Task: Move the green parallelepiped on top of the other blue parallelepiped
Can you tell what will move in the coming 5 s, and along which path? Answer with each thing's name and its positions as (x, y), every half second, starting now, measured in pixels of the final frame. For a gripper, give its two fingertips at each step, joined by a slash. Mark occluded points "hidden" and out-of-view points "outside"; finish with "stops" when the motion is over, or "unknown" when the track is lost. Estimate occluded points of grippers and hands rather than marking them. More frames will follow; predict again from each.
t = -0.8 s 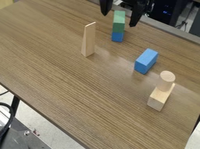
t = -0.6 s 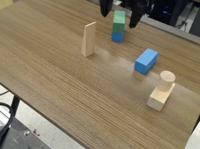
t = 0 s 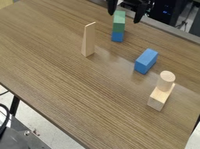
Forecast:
green rectangular block: (119, 21) (119, 21) (119, 21) (119, 21) (118, 23) (117, 24) (117, 27) (123, 41) (130, 48) (135, 50) (139, 52)
black robot gripper: (111, 15)/(136, 23) (110, 12)/(134, 16) (110, 11)/(132, 14) (109, 15)/(130, 18) (108, 23)/(127, 25) (109, 30)/(124, 32) (108, 32)/(125, 34) (113, 45)/(130, 50) (120, 51)/(137, 57) (125, 52)/(141, 59) (128, 54)/(145, 62)

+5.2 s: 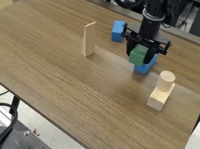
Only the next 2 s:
green rectangular block: (140, 54) (144, 50) (147, 48) (146, 52) (146, 54)
black robot gripper: (129, 56)/(146, 63) (133, 51)/(150, 59) (136, 50)/(152, 59) (135, 53)/(151, 62) (135, 55)/(150, 63)

